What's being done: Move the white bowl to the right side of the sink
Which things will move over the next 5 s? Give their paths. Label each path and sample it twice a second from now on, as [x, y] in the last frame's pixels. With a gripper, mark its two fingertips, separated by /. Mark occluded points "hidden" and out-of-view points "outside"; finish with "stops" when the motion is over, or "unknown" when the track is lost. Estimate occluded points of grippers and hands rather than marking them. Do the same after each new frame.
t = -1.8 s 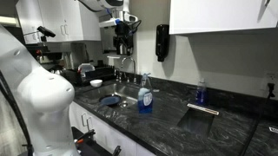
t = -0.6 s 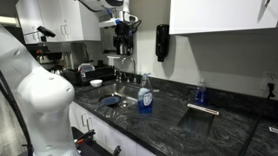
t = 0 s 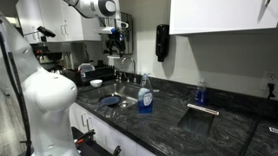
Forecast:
gripper: [122, 56]/[112, 55] [114, 63]/[104, 60] [112, 67]/[101, 65] [115, 74]/[104, 73] [115, 76]/[105, 75] [114, 77]/[104, 75] [107, 80]/[99, 77] [102, 80]/[97, 75] [100, 81]/[95, 76] [101, 82]/[95, 79] [102, 84]/[96, 81]

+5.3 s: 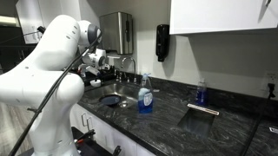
white bowl: [96, 83] [96, 83] [96, 83] [100, 82] [105, 83] [111, 84] [120, 85] [129, 86] [135, 87] [143, 88] [150, 88]
gripper: [102, 85]/[96, 81] [100, 85]/[98, 83] [101, 84]/[100, 84] [104, 83]/[104, 83] [109, 83]/[109, 83] [115, 84]/[115, 84] [125, 86]/[124, 86] [137, 87]/[136, 87] [140, 88]/[140, 88] [148, 90]/[148, 89] [152, 90]/[152, 90]

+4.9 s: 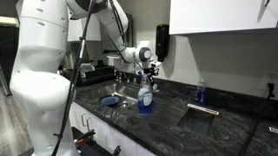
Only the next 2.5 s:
white bowl: [149, 88] [152, 89] [154, 91] stops
gripper: [152, 90]/[152, 89] [152, 92]/[152, 91] [154, 93]/[154, 92] [154, 94]/[154, 93] [153, 91]/[152, 87] [146, 85]/[143, 80]

